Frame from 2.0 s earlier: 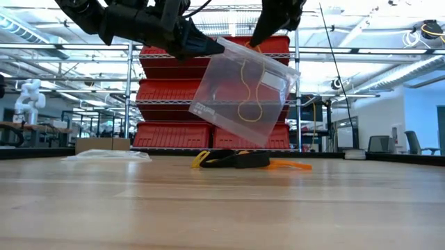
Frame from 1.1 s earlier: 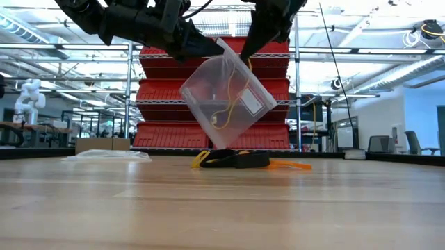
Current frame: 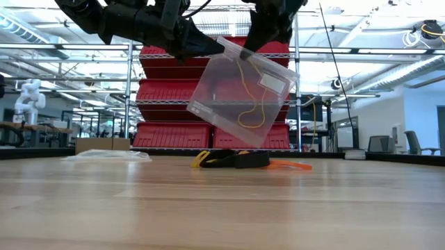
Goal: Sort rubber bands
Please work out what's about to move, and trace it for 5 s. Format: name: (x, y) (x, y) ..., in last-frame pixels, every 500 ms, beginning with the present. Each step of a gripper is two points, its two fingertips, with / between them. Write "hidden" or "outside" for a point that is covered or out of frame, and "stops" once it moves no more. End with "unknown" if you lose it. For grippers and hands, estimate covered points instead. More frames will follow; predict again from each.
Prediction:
clear zip bag: (243, 91) (239, 89) (239, 86) (227, 85) (213, 85) (219, 98) (218, 105) (195, 96) (187, 92) stops
thin yellow rubber band: (251, 93) (244, 104) (245, 107) (232, 104) (222, 108) (228, 117) (227, 124) (201, 118) (193, 117) stops
robot's left gripper: (222, 50)/(222, 50) (223, 48)/(223, 48) (224, 43)/(224, 43) (224, 42)/(224, 42) (223, 47)/(223, 47) (220, 70)/(220, 70) (207, 64)/(207, 64) (182, 59)/(182, 59) (176, 57)/(176, 57) stops
robot's right gripper: (241, 58)/(241, 58) (240, 60)/(243, 62) (237, 72)/(237, 72) (223, 77)/(223, 77) (230, 81)/(230, 81) (231, 73)/(236, 76) (258, 74)/(265, 79) (257, 143)/(268, 142) (246, 160)/(258, 161) (237, 153)/(249, 156) (240, 159)/(252, 159)

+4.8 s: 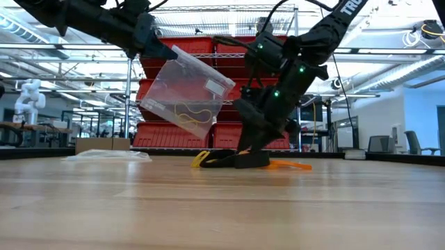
robot's right gripper: (239, 151)/(252, 152) (240, 163)/(252, 162) (246, 163)/(247, 162) (240, 139)/(240, 139) (236, 84)/(236, 84) (236, 142)/(245, 142) (235, 163)/(249, 161) (233, 162)/(241, 161) (233, 157)/(233, 157) (210, 92)/(210, 92) (212, 35)/(212, 35)

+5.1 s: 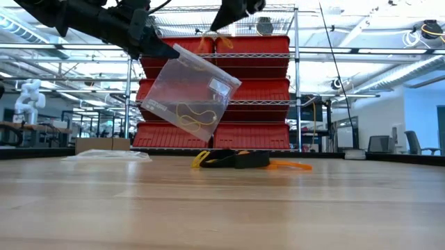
thin yellow rubber band: (195, 117) (197, 116) (197, 116) (197, 116) (193, 114) (192, 113) (190, 112) (188, 112) (186, 111) (189, 110) (197, 110)
yellow rubber band: (209, 49) (210, 42) (212, 43) (209, 59) (205, 70) (208, 68) (207, 68) (206, 68) (205, 69) (205, 71) (206, 74)
robot's right gripper: (213, 29)/(213, 29) (215, 24)/(215, 24) (216, 25)/(216, 25) (212, 40)/(212, 40) (206, 53)/(206, 53) (204, 48)/(204, 48) (204, 48)/(204, 48) (205, 51)/(205, 51) (203, 53)/(203, 53) (200, 49)/(200, 49) (202, 55)/(202, 55)

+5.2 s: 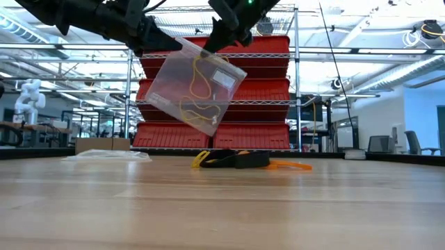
thin yellow rubber band: (199, 110) (202, 112) (197, 115) (192, 117) stops
yellow rubber band: (206, 75) (199, 74) (196, 86) (193, 97) (192, 102) stops
yellow rubber band: (202, 159) (202, 159) (202, 159) (202, 159) (202, 159) (202, 159) (202, 159) (198, 154) (192, 133) (197, 78) (212, 43)
black rubber band: (218, 158) (218, 158) (218, 158) (218, 158) (218, 158) (218, 158) (218, 158) (214, 159) (210, 160) stops
robot's right gripper: (202, 55)/(202, 55) (196, 49)/(196, 49) (202, 29)/(206, 33) (213, 67)/(212, 72) (211, 146)/(204, 139) (207, 149)/(202, 145) (208, 150)/(201, 144) (207, 158)/(204, 155) (189, 127)/(189, 127) (195, 55)/(195, 55) (208, 35)/(208, 35)

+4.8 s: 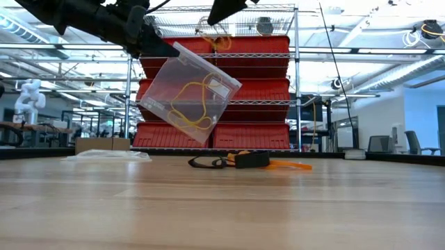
clear zip bag: (190, 92) (190, 92) (188, 91) (186, 90) (188, 89) (189, 90) (191, 90) (190, 91) (193, 86) (206, 81) (224, 78)
thin yellow rubber band: (190, 118) (190, 118) (186, 116) (182, 115) (188, 115) (186, 117) (190, 117) (190, 117) (196, 110) (210, 104) (227, 102)
yellow rubber band: (192, 102) (192, 102) (189, 102) (186, 101) (191, 104) (189, 108) (192, 107) (192, 106) (202, 100) (218, 94) (234, 93)
yellow rubber band: (213, 35) (209, 54) (208, 65) (207, 75) (201, 84) (200, 90) (204, 86) (205, 85) (211, 85) (222, 85) (235, 85)
robot's left gripper: (178, 55)/(178, 55) (178, 55)/(178, 55) (179, 52)/(179, 52) (179, 51)/(179, 51) (179, 52)/(179, 52) (178, 53)/(178, 53) (179, 52)/(179, 52) (179, 51)/(179, 51) (179, 52)/(179, 52) (195, 45)/(195, 45) (200, 53)/(200, 53)
robot's right gripper: (210, 25)/(210, 25) (204, 45)/(204, 45) (201, 55)/(201, 55) (198, 66)/(198, 66) (197, 63)/(200, 64) (217, 22)/(218, 25) (244, 66)/(245, 68) (239, 83)/(242, 85) (233, 78)/(233, 78) (248, 47)/(248, 47) (254, 46)/(254, 46)

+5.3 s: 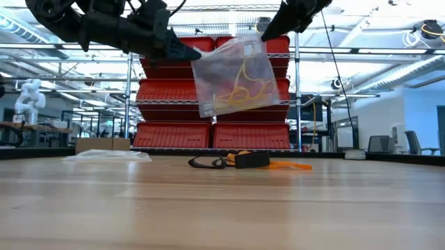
clear zip bag: (234, 77) (224, 92) (215, 107) (212, 122) (220, 135) (194, 119) (185, 129) (188, 147) (189, 155) stops
thin yellow rubber band: (236, 101) (225, 115) (213, 128) (212, 140) (226, 149) (192, 136) (174, 144) (172, 154) (174, 157) stops
yellow rubber band: (244, 92) (231, 109) (218, 125) (216, 138) (229, 147) (193, 134) (175, 143) (173, 154) (175, 157) stops
yellow rubber band: (243, 85) (228, 103) (214, 120) (211, 134) (224, 143) (192, 131) (174, 141) (173, 153) (175, 156) stops
robot's left gripper: (200, 57)/(200, 57) (200, 58)/(200, 58) (197, 77)/(197, 77) (190, 97)/(190, 97) (199, 102)/(199, 102) (189, 87)/(189, 87) (185, 83)/(185, 83) (205, 133)/(206, 135) (220, 117)/(224, 118) (200, 90)/(203, 84) (198, 81)/(199, 72)
robot's right gripper: (262, 40)/(262, 40) (255, 61)/(255, 61) (254, 82)/(254, 82) (247, 101)/(247, 101) (263, 75)/(267, 77) (266, 72)/(269, 75) (266, 76)/(270, 79) (277, 86)/(282, 91) (249, 111)/(260, 120) (225, 141)/(240, 149) (217, 156)/(223, 158)

